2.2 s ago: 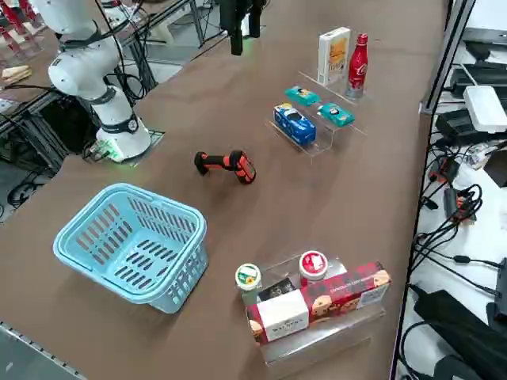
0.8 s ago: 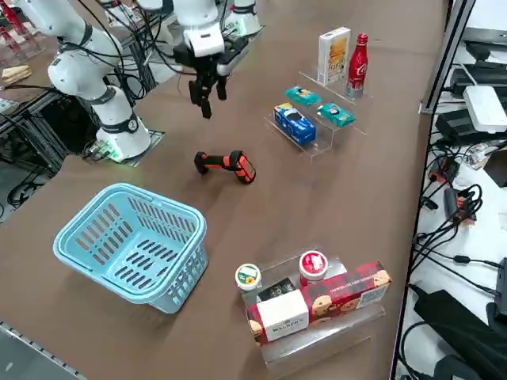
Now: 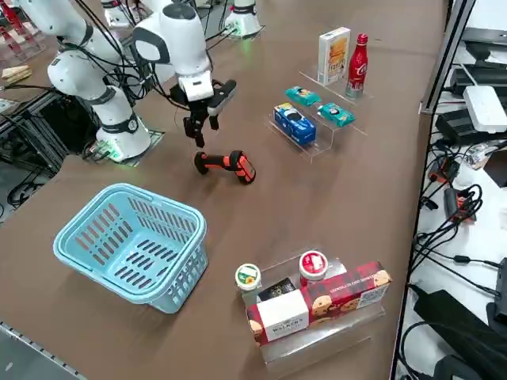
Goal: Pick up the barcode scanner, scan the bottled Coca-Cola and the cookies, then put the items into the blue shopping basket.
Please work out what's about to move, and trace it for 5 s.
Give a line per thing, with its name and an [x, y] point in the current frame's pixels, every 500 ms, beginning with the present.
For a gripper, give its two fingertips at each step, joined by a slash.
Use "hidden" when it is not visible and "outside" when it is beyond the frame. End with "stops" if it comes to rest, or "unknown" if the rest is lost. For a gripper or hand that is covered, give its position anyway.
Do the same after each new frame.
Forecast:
orange and black barcode scanner: [228, 165] [228, 165] [228, 165] [229, 166] [230, 166] [235, 158] [250, 127] [265, 96] [277, 86] [287, 83] [294, 81]
gripper: [201, 147]/[216, 129] [204, 162]/[218, 145] [209, 172]/[223, 155] [212, 177]/[224, 160] [218, 174]/[224, 166] [223, 171]/[229, 163] [233, 137]/[240, 128] [255, 103]/[260, 92] [264, 97]/[266, 84] [275, 96]/[277, 82] [281, 89]/[283, 75]

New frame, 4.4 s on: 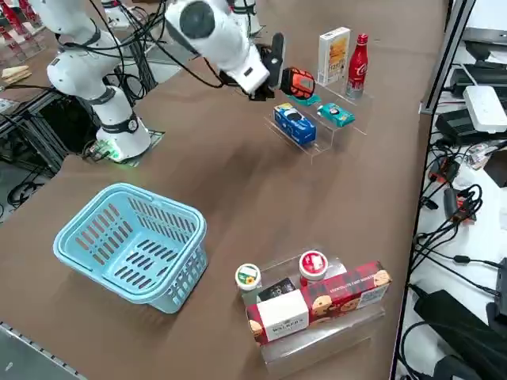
orange and black barcode scanner: [285, 84] [292, 82] [299, 79] [303, 83] [306, 87] [309, 90] [310, 90] [309, 87] [305, 86] [292, 87] [285, 85]
gripper: [272, 95]/[274, 81] [280, 92]/[282, 78] [287, 86]/[288, 72] [291, 94]/[292, 81] [297, 91]/[299, 79] [300, 93]/[301, 81] [302, 92]/[303, 79] [302, 92]/[303, 80] [299, 88]/[299, 75] [284, 90]/[284, 78] [279, 91]/[279, 79]

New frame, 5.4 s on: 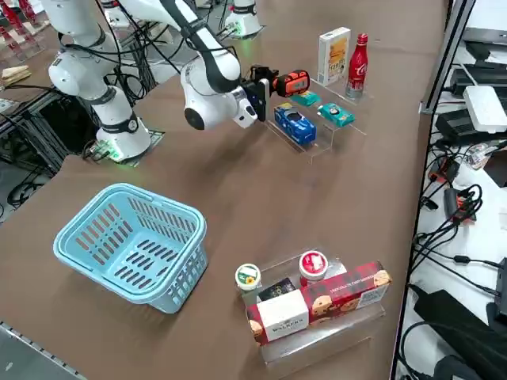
orange and black barcode scanner: [282, 82] [282, 81] [282, 81] [276, 90] [263, 108] [251, 127] [245, 140] [242, 151] [239, 161] [236, 165] [236, 165]
gripper: [277, 85]/[277, 73] [276, 85]/[276, 73] [279, 82]/[279, 70] [267, 92]/[268, 79] [249, 110]/[252, 96] [237, 134]/[243, 124] [237, 154]/[243, 146] [228, 160]/[234, 153] [230, 167]/[236, 160] [225, 171]/[232, 163] [222, 173]/[233, 159]

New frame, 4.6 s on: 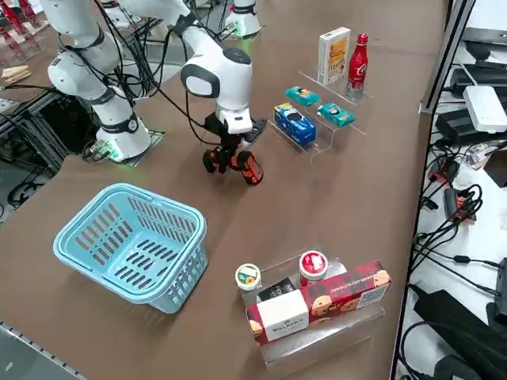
red Coca-Cola bottle: [357, 68] [357, 68] [357, 68] [357, 68] [357, 68] [357, 68] [357, 68] [357, 68] [357, 68] [357, 68] [335, 67]
gripper: [223, 172]/[232, 162] [225, 172]/[237, 157] [247, 142]/[260, 127] [287, 70]/[295, 56] [331, 41]/[331, 25] [356, 36]/[353, 21] [362, 48]/[359, 32] [367, 50]/[363, 34] [368, 52]/[365, 43] [368, 51]/[366, 44] [357, 51]/[354, 44]

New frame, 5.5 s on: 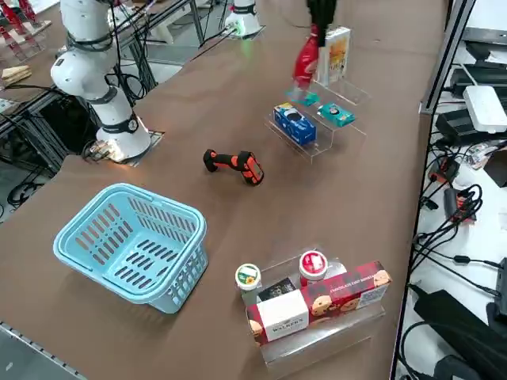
red Coca-Cola bottle: [306, 66] [248, 114] [190, 163] [159, 197] [155, 219] [151, 240] [151, 247] stops
gripper: [320, 44]/[316, 38] [255, 77]/[252, 68] [189, 138]/[188, 127] [154, 190]/[152, 178] [143, 214]/[141, 202] [143, 231]/[141, 220] [150, 245]/[147, 233] [151, 249]/[147, 231] [151, 253]/[145, 223] [156, 236]/[149, 205] [186, 184]/[176, 154]

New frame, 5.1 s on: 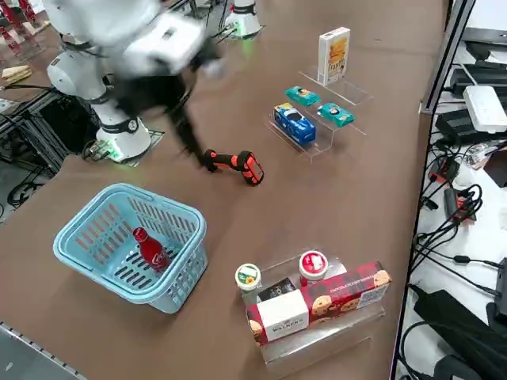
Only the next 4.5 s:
gripper: [205, 162]/[193, 133] [275, 87]/[260, 67] [303, 36]/[292, 21] [314, 15]/[308, 3] [323, 15]/[318, 4] [340, 24]/[332, 14] [352, 31]/[342, 22] [352, 33]/[341, 23] [344, 34]/[334, 22] [343, 36]/[331, 26]

